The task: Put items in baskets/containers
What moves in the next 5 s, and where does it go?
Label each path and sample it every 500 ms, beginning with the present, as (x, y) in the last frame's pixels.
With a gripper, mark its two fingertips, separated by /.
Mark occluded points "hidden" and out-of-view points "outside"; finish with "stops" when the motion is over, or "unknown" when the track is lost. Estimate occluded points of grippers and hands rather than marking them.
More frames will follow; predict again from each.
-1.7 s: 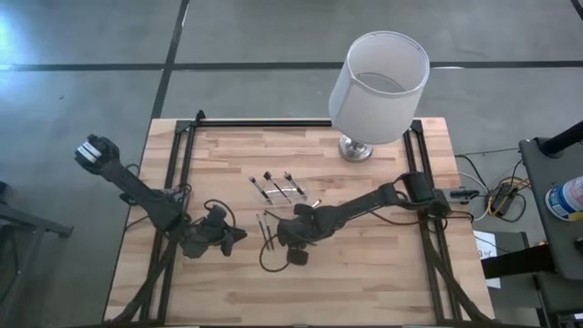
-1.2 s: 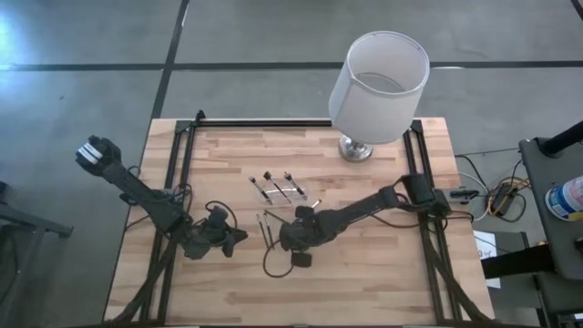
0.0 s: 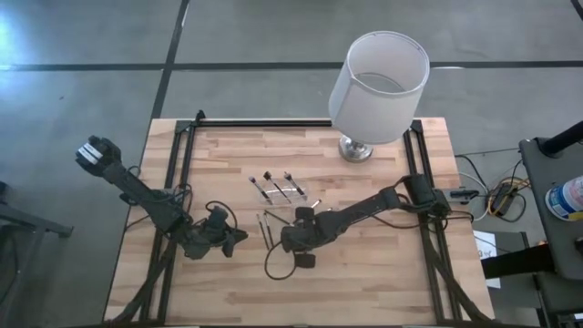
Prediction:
robot's left gripper: (246, 234)/(247, 236) (246, 234)/(247, 236) (246, 234)/(247, 236) (250, 233)/(251, 236) (269, 229)/(270, 232) (277, 237)/(277, 241) stops

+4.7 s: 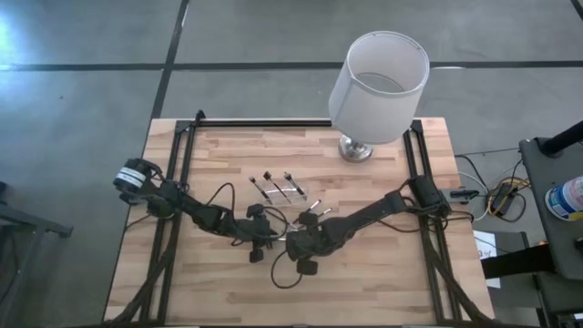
robot's right gripper: (297, 247)/(297, 244) (309, 241)/(309, 235) (317, 241)/(317, 236) (316, 245)/(316, 241) (316, 244)/(316, 240) (319, 241)/(319, 241) (315, 241)/(315, 241) (314, 242)/(314, 241) (309, 243)/(309, 242) stops

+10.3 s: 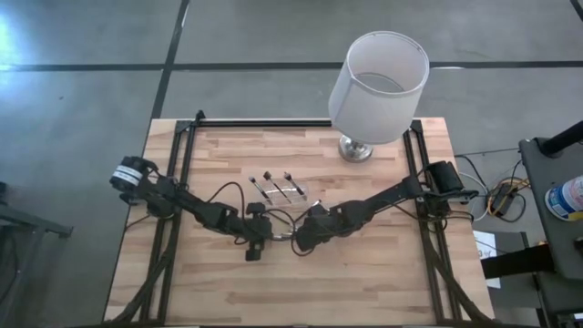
robot's left gripper: (270, 237)/(270, 238) (270, 237)/(270, 237) (269, 235)/(269, 235) (273, 235)/(272, 241) (267, 235)/(267, 238) (267, 236)/(267, 236) (269, 236)/(269, 236) (274, 237)/(273, 237) (285, 240)/(285, 240) (274, 240)/(274, 240) (284, 241)/(284, 241)
robot's right gripper: (309, 239)/(309, 239) (306, 237)/(306, 237) (306, 237)/(307, 237) (306, 238)/(306, 237) (299, 237)/(299, 237) (298, 236)/(298, 236) (310, 243)/(310, 243) stops

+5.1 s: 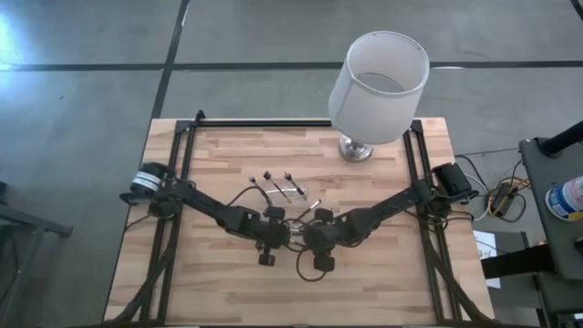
makeup brush with pale bristles: (296, 241) (296, 241) (296, 241) (299, 242) (303, 247) (305, 247) (305, 247) (305, 247) (305, 247) (305, 248) (302, 244)
robot's left gripper: (287, 242)/(287, 242) (283, 233)/(283, 233) (287, 238)/(287, 238) (278, 237)/(278, 237) (279, 242)/(279, 242) (282, 243)/(282, 243) (283, 245)/(283, 245) (277, 247)/(277, 247) (262, 232)/(262, 233) (253, 229)/(253, 229) (257, 231)/(257, 231)
robot's right gripper: (308, 247)/(308, 238) (301, 245)/(302, 236) (304, 252)/(303, 243) (297, 250)/(297, 240) (296, 249)/(296, 239) (300, 253)/(300, 243) (298, 252)/(298, 242) (299, 252)/(299, 244) (303, 248)/(303, 247) (296, 250)/(296, 250) (290, 239)/(290, 239)

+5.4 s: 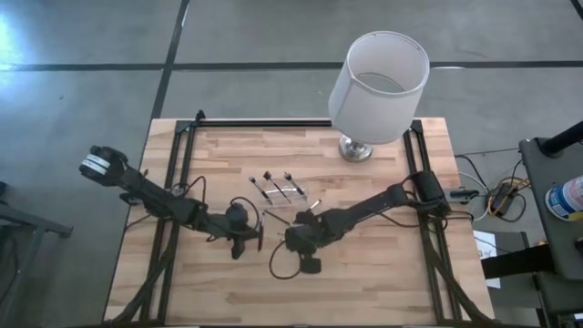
makeup brush with pale bristles: (304, 245) hidden hidden (291, 242) (282, 234) (278, 225) (278, 222) (280, 221) stops
robot's left gripper: (260, 236)/(260, 236) (277, 243)/(277, 243) (278, 243)/(278, 243) (269, 234)/(269, 234) (252, 221)/(252, 221) (246, 216)/(248, 217) (245, 201)/(247, 201) (246, 200)/(248, 200) (252, 201)/(254, 200) (255, 201)/(257, 201) (257, 199)/(260, 199)
robot's right gripper: (297, 248)/(297, 248) (300, 248)/(299, 242) (301, 248)/(301, 247) (289, 242)/(289, 242) (280, 237)/(280, 237) (271, 227)/(271, 227) (270, 215)/(270, 215) (265, 213)/(265, 213) stops

